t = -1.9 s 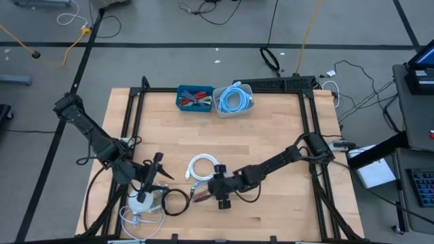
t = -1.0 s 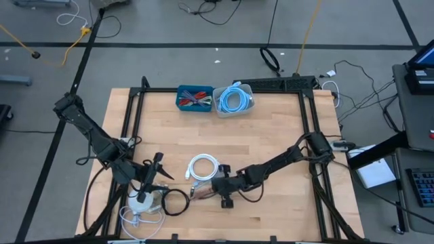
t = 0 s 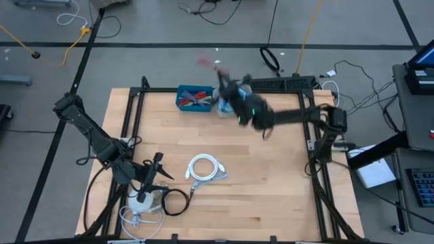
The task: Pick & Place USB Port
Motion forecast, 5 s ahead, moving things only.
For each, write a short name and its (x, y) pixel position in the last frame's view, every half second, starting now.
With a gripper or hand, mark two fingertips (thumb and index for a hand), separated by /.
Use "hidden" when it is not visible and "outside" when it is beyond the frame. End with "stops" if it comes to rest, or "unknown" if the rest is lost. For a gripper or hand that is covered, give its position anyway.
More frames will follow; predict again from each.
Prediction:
pink bundled cable: (212, 66) (204, 57) (200, 77) (196, 97) (193, 96) (191, 97) (192, 98) (192, 99) (194, 100) stops
hand on the right: outside (232, 241)/(236, 234) (223, 241)/(226, 234) (214, 241)/(216, 235) (210, 240)/(211, 233) (207, 240)/(209, 232) (208, 239)/(209, 231) (209, 238)/(210, 231) (208, 240)/(210, 233) (206, 242)/(209, 236) outside
robot's left gripper: (174, 180)/(170, 190) (175, 176)/(172, 185) (177, 172)/(174, 182) stops
robot's right gripper: (218, 72)/(218, 72) (213, 60)/(213, 60) (213, 86)/(213, 86) (204, 92)/(204, 92) (198, 90)/(198, 90) (196, 92)/(196, 92) (197, 93)/(197, 93) (198, 96)/(198, 96) (199, 98)/(200, 95) (194, 88)/(196, 82) (224, 123)/(224, 123)

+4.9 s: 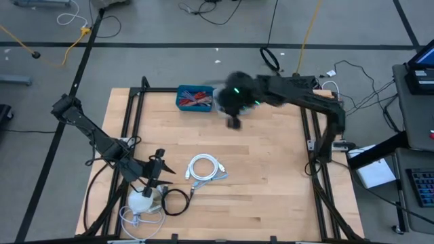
white coiled USB cable: (204, 167) (204, 167) (204, 167) (204, 167) (204, 167) (204, 167) (204, 167) (204, 167) (204, 167) (207, 169) (203, 151)
robot's left gripper: (176, 174)/(173, 184) (176, 153)/(176, 163) (182, 118)/(184, 126) (192, 148)/(191, 155) (179, 172)/(177, 180) (172, 184)/(170, 192) (172, 187)/(170, 195) (174, 185)/(171, 193) (196, 151)/(198, 158) (202, 157)/(203, 163) (198, 141)/(199, 143)
robot's right gripper: (218, 111)/(218, 109) (237, 160)/(238, 158) (241, 166)/(243, 162) (239, 162)/(242, 157) stops

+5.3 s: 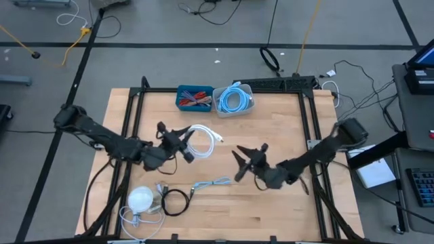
white coiled USB cable: (201, 141) (199, 135) (189, 132) (185, 130) (185, 130) (185, 130) (184, 133) (216, 137) (230, 145) (231, 157) (224, 165)
robot's left gripper: (192, 126)/(194, 128) (190, 120)/(192, 122) (177, 117)/(180, 119) (174, 119)/(177, 121) (166, 113)/(167, 114) (172, 119)/(173, 119) (172, 119)/(173, 120) (159, 127)/(164, 133) (175, 145)/(176, 152) (196, 143)/(194, 151) (205, 156)/(201, 164)
robot's right gripper: (233, 150)/(237, 146) (199, 153)/(201, 147) (197, 156)/(199, 150) (195, 144)/(197, 139) (192, 134)/(195, 128) (191, 137)/(192, 127) (185, 144)/(185, 141) (214, 148)/(214, 147) (252, 146)/(252, 145) (234, 167)/(235, 166) (227, 170)/(228, 169)

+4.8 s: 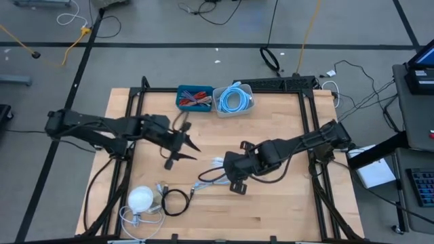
white coiled USB cable: (227, 165) (220, 165) (218, 163) (212, 161) (170, 131) (174, 141) (188, 139) (193, 140) (193, 143) (191, 143) (190, 146)
robot's left gripper: (200, 151)/(197, 159) (207, 155)/(204, 163) (214, 159)/(210, 167) (209, 155)/(208, 158) (164, 130)/(164, 132) (156, 132)/(155, 134) (184, 137)/(183, 139) (188, 140)/(188, 143) (191, 152)/(190, 154) (193, 162)/(192, 164) (194, 167)/(193, 169)
robot's right gripper: (232, 171)/(233, 170) (224, 171)/(224, 170) (223, 169)/(223, 168) (218, 175)/(219, 168) (214, 171)/(217, 163) (214, 153)/(215, 145) (206, 155)/(207, 146) (206, 155)/(208, 147) (207, 153)/(209, 145) (208, 148)/(210, 141) (207, 150)/(207, 145)

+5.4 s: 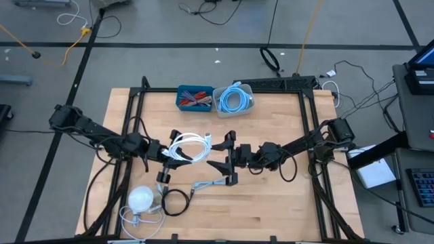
white coiled USB cable: (189, 148) (183, 150) (180, 152) (186, 155) (192, 149) (192, 150) (195, 155) (198, 159) (200, 161) (200, 160) (201, 155)
robot's left gripper: (194, 167)/(194, 169) (190, 171)/(190, 173) (179, 165)/(179, 167) (185, 168)/(185, 170) (191, 163)/(190, 164) (191, 161)/(190, 163) (178, 133)/(177, 145) (192, 144)/(188, 155) (193, 145)/(188, 154) (196, 148)/(192, 158) (198, 151)/(196, 155)
robot's right gripper: (207, 157)/(207, 144) (204, 151)/(207, 138) (206, 155)/(207, 141) (206, 157)/(207, 143) (206, 156)/(207, 146) (206, 152)/(206, 149) (207, 164)/(208, 161) (208, 165)/(208, 162) (211, 163)/(212, 161) (211, 161)/(212, 158) (211, 159)/(212, 157)

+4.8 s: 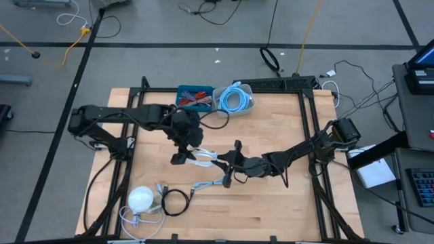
white coiled USB cable: (201, 158) (205, 139) (222, 87) (231, 96) (232, 94) (231, 92) (233, 97) stops
hand on the left: outside outside outside outside (204, 230)/(208, 218) (203, 226)/(207, 213) (208, 227)/(212, 215) (213, 228)/(219, 215) (218, 228)/(224, 213) outside outside
robot's left gripper: (198, 150)/(195, 159) (205, 133)/(204, 135) (221, 82)/(221, 83) (222, 87)/(222, 88) (234, 88)/(234, 89) (229, 88)/(228, 89) (231, 94)/(231, 96) (236, 90)/(235, 93) (235, 84)/(235, 90) (233, 72)/(233, 85) (206, 101)/(204, 106)
robot's right gripper: (211, 160)/(212, 157) (211, 167)/(214, 159) (225, 189)/(227, 178) (230, 184)/(233, 174) (230, 175)/(234, 166) stops

